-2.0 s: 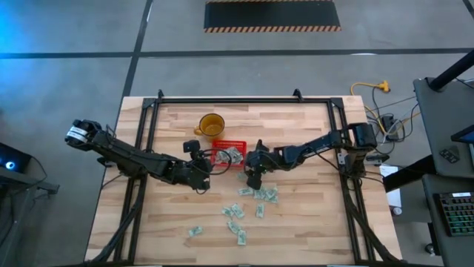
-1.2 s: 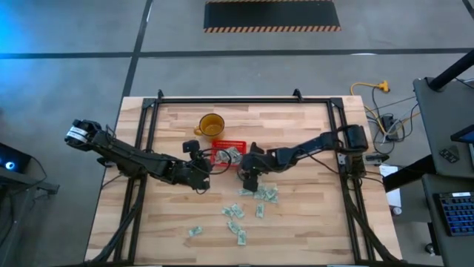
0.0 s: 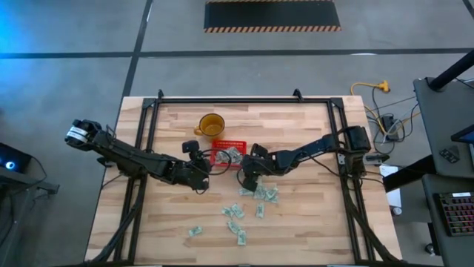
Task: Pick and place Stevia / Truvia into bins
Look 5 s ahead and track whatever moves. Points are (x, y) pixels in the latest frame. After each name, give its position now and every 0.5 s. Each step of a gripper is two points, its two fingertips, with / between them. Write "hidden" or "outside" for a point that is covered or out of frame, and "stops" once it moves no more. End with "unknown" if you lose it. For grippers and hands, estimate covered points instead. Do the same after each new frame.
robot's left gripper: (211, 155)/(213, 163) (209, 155)/(211, 163) (210, 155)/(212, 163) (210, 155)/(212, 163) (210, 155)/(212, 163) (210, 155)/(212, 163) (211, 157)/(213, 165) (205, 202)/(203, 211) (201, 221)/(199, 230) (202, 224)/(201, 232) (200, 228)/(199, 231)
robot's right gripper: (243, 171)/(245, 166) (241, 171)/(243, 167) (248, 170)/(250, 166) (253, 172)/(253, 172) (253, 167)/(253, 167) (234, 157)/(234, 157) (235, 155)/(236, 149) (255, 163)/(256, 156) (263, 172)/(264, 165) stops

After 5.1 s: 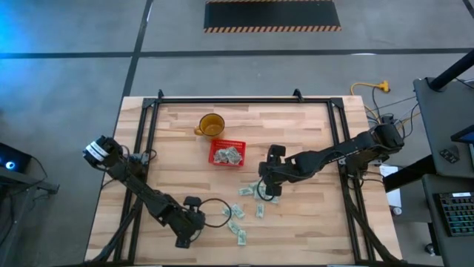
robot's left gripper: (199, 229)/(199, 230) (208, 220)/(208, 220) (218, 173)/(218, 173) (223, 147)/(223, 147) (222, 147)/(223, 149) (216, 148)/(216, 155) (212, 158)/(212, 165) stops
robot's right gripper: (264, 172)/(265, 166) (264, 172)/(264, 166) (264, 172)/(264, 166) (264, 171)/(265, 166) (268, 175)/(269, 170) (271, 188)/(272, 183) (270, 195)/(271, 191) (271, 194)/(271, 191) (270, 192)/(270, 192) (269, 193)/(270, 188) (267, 191)/(267, 191)

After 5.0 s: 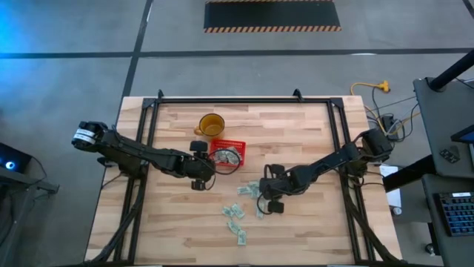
green sweetener packet: hidden (263, 192) (256, 185) (248, 175) (242, 163) (233, 150) (231, 154) stops
robot's left gripper: (210, 159)/(210, 167) (210, 163)/(210, 171) (213, 173)/(212, 181) (216, 198)/(214, 206) (212, 190)/(212, 198) (212, 190)/(212, 198) (212, 194)/(211, 203) (222, 209)/(219, 217) (227, 209)/(225, 217) (225, 208)/(223, 215) (223, 212)/(223, 212)
robot's right gripper: (267, 191)/(267, 191) (260, 174)/(260, 174) (254, 175)/(254, 175) (246, 171)/(246, 171) (242, 159)/(242, 159) (237, 147)/(237, 146) (240, 154)/(240, 147) (255, 168)/(254, 162) (256, 169)/(255, 164) (256, 169)/(256, 164) (260, 173)/(260, 169)

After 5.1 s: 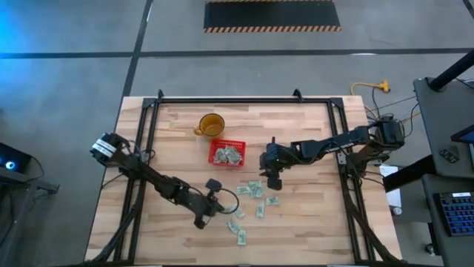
green sweetener packet: (227, 210) (223, 168) (223, 157) stops
green sweetener packet: (255, 184) (255, 184) (255, 184) (255, 184) (255, 184) (254, 184) (253, 182) (247, 170) (241, 159) (238, 152) (238, 154)
robot's left gripper: (224, 209)/(224, 209) (220, 169)/(220, 169) (218, 153)/(218, 154) (217, 152)/(219, 160) (218, 158)/(220, 167) (216, 166)/(218, 176) (216, 168)/(217, 177) (215, 168)/(217, 177) (216, 173)/(217, 183) (220, 183)/(220, 192) (237, 188)/(237, 197)
robot's right gripper: (260, 175)/(260, 170) (255, 179)/(255, 175) (254, 179)/(254, 176) (256, 188)/(255, 183) (255, 188)/(255, 184) (255, 188)/(254, 184) (254, 185)/(254, 185) (244, 168)/(244, 168) (240, 149)/(240, 149) (239, 149)/(240, 144) (255, 155)/(256, 149)

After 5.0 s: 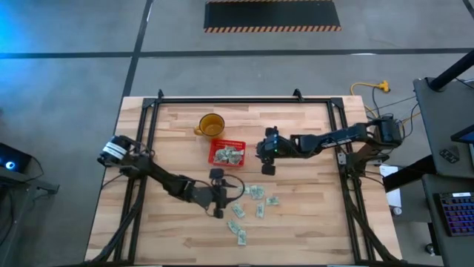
green sweetener packet: (244, 190) (244, 190) (244, 191) (243, 190) (241, 181) (234, 165) (226, 151) stops
robot's left gripper: (237, 188)/(237, 197) (237, 186)/(237, 195) (237, 189)/(237, 195) (237, 192)/(237, 192) (236, 186)/(236, 186) (228, 163)/(228, 164) (220, 154)/(220, 154) (219, 152)/(221, 158) (218, 156)/(220, 163) (216, 159)/(218, 166) (216, 160)/(218, 167)
robot's right gripper: (255, 155)/(256, 149) (263, 166)/(263, 161) (263, 168)/(263, 164) (263, 167)/(263, 164) (263, 167)/(264, 164) (263, 167)/(263, 164) (263, 167)/(264, 165) (256, 186)/(255, 182) (255, 188)/(254, 183) (260, 190)/(260, 186) (261, 192)/(261, 188)

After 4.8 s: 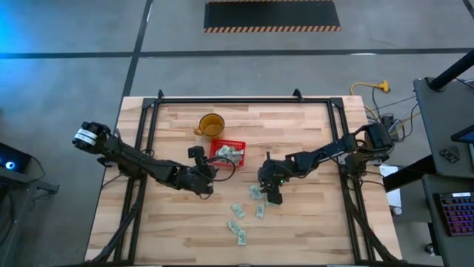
green sweetener packet: (259, 192) (258, 192) (257, 173) (257, 154) (250, 153) (243, 152) (236, 151) stops
green sweetener packet: (238, 211) (238, 211) (238, 211) (238, 211) (238, 211) (238, 211) (238, 211) (238, 211) (238, 211) (238, 203) (237, 185)
robot's left gripper: (216, 160)/(218, 167) (216, 160)/(218, 167) (216, 161)/(218, 168) (216, 162)/(218, 170) (217, 169)/(219, 176) (220, 175)/(221, 183) (220, 175)/(222, 183) (231, 197)/(229, 205) (238, 205)/(235, 213) (235, 208)/(235, 208) (233, 180)/(233, 180)
robot's right gripper: (261, 192)/(261, 188) (261, 191)/(261, 188) (261, 184)/(261, 184) (259, 153)/(259, 153) (247, 143)/(247, 143) (242, 144)/(242, 144) (239, 148)/(240, 144) (245, 153)/(246, 146) (253, 156)/(253, 150) (256, 157)/(256, 151) (270, 161)/(271, 156)

